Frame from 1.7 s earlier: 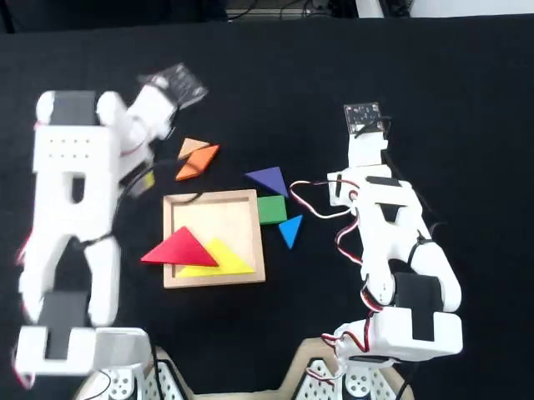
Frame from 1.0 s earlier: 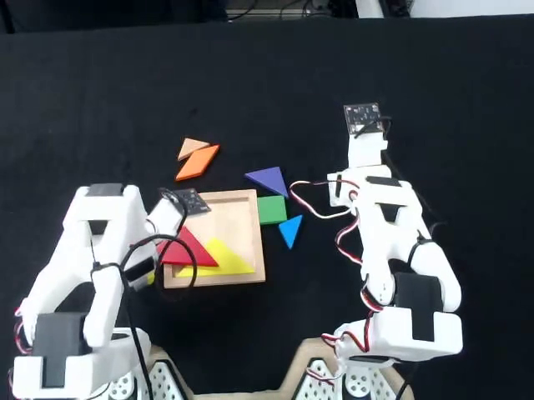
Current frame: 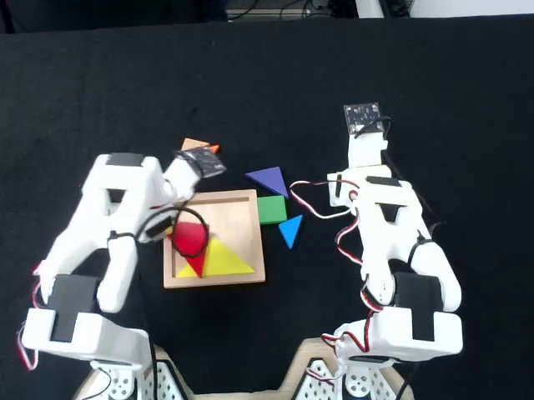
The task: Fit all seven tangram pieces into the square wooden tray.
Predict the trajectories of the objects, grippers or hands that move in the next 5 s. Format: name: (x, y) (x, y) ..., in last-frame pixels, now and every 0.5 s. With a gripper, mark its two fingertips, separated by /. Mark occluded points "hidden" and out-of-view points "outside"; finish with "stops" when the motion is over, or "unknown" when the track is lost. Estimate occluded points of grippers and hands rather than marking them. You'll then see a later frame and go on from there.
red triangle: (192, 242) (196, 244) hidden hidden hidden (181, 240) (180, 238) hidden hidden hidden hidden
left gripper: (154, 234)/(163, 237) (190, 223)/(198, 227) (207, 232)/(215, 237) (204, 238)/(211, 242) (194, 233)/(202, 237) (189, 230)/(196, 235) (189, 233)/(196, 238) (191, 237)/(198, 241) (192, 240)/(200, 244) (194, 243)/(202, 248) (195, 251)/(203, 255)

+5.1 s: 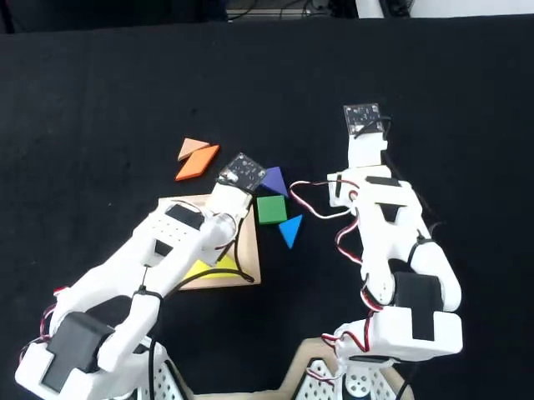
purple triangle: (270, 179) (270, 179) (270, 179) (270, 179) (270, 179) (270, 179) (273, 179) (278, 180) (281, 180) stops
left gripper: (195, 252)/(203, 257) (194, 254)/(201, 258) (192, 245)/(199, 249) (190, 236)/(197, 239) (156, 245)/(165, 247) (115, 259)/(125, 259) (99, 265)/(109, 264) stops
right gripper: (372, 208)/(362, 209) (372, 208)/(362, 209) (372, 208)/(362, 209) (372, 208)/(362, 209) (350, 201)/(338, 204) (323, 191)/(307, 198) (306, 183)/(289, 192) (297, 177)/(281, 187) (291, 173)/(275, 184) stops

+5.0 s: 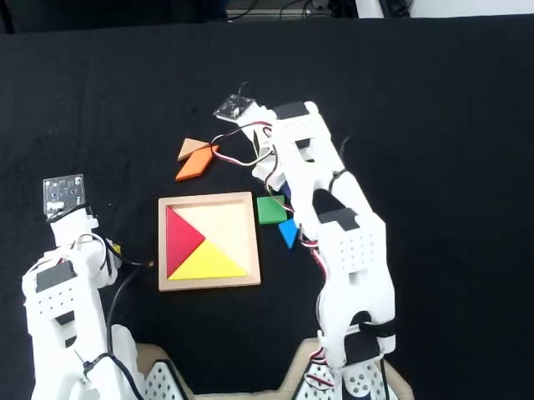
purple triangle: (282, 180) (282, 180) (282, 180) (282, 180) (282, 180) (282, 180) (282, 180) (282, 178) (274, 179) (242, 201) (239, 221)
right gripper: (290, 175)/(274, 185) (290, 174)/(275, 184) (290, 174)/(275, 184) (290, 173)/(275, 182) (290, 171)/(275, 181) (290, 171)/(275, 180) (290, 170)/(275, 179) (289, 168)/(274, 177) (280, 169)/(265, 178) (245, 191)/(231, 201) (242, 210)/(229, 220)

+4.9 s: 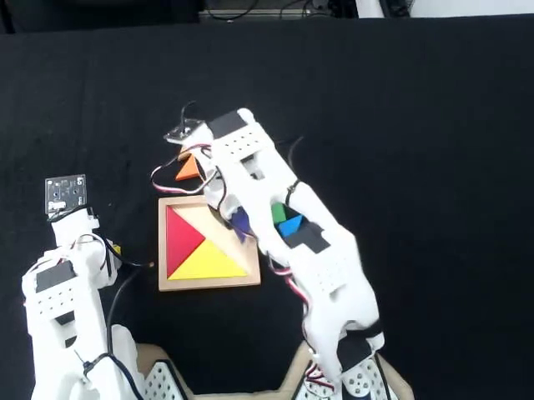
right gripper: (242, 209)/(229, 219) (242, 212)/(230, 223) (242, 214)/(229, 225) (237, 211)/(225, 221) (233, 208)/(220, 217) (235, 238)/(224, 249) (239, 237)/(227, 248) (241, 222)/(229, 233) (237, 225)/(225, 237) (233, 228)/(221, 240) (229, 232)/(217, 243)

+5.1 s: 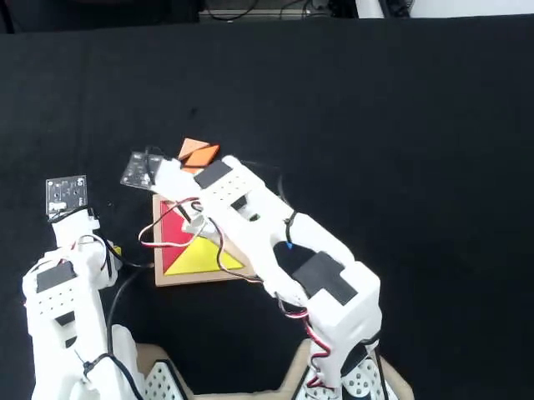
left gripper: (101, 267)/(111, 266) (101, 267)/(111, 266) (101, 267)/(111, 266) (101, 267)/(111, 266) (101, 267)/(111, 266) (112, 256)/(127, 254) (138, 227)/(166, 223) (164, 198)/(205, 192) (171, 177)/(211, 175) (176, 164)/(214, 165) (190, 169)/(228, 173)
right gripper: (223, 226)/(211, 238) (222, 227)/(210, 239) (232, 207)/(220, 218) (233, 232)/(221, 243) (235, 225)/(223, 237) (251, 217)/(240, 227) (288, 218)/(277, 225) (325, 218)/(315, 223) (332, 215)/(322, 219) stops

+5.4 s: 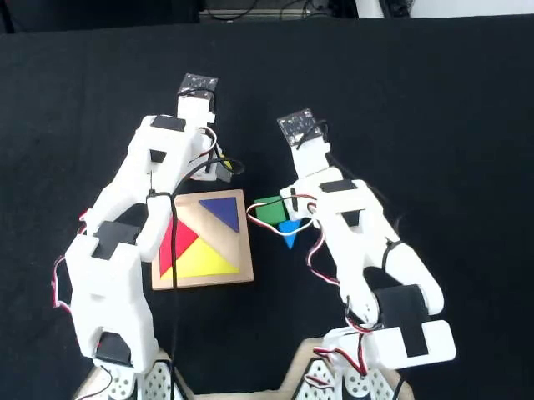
orange parallelogram: hidden hidden (191, 168) (190, 168) (189, 168) (185, 169) (182, 169) (181, 169) (181, 168) (181, 178) (180, 210)
left gripper: (189, 176)/(227, 181) (187, 174)/(226, 179) (186, 172)/(225, 177) (184, 168)/(224, 175) (181, 165)/(221, 172) (179, 164)/(209, 169) (177, 162)/(197, 165) (175, 160)/(190, 162) (175, 157)/(190, 159) (174, 168)/(190, 169) (173, 203)/(189, 205)
right gripper: (332, 211)/(322, 215) (332, 211)/(322, 215) (332, 211)/(322, 215) (332, 211)/(322, 215) (332, 211)/(322, 215) (332, 211)/(322, 215) (332, 212)/(322, 216) (335, 211)/(325, 215) (344, 209)/(334, 212) (349, 208)/(339, 211) (349, 208)/(339, 211)

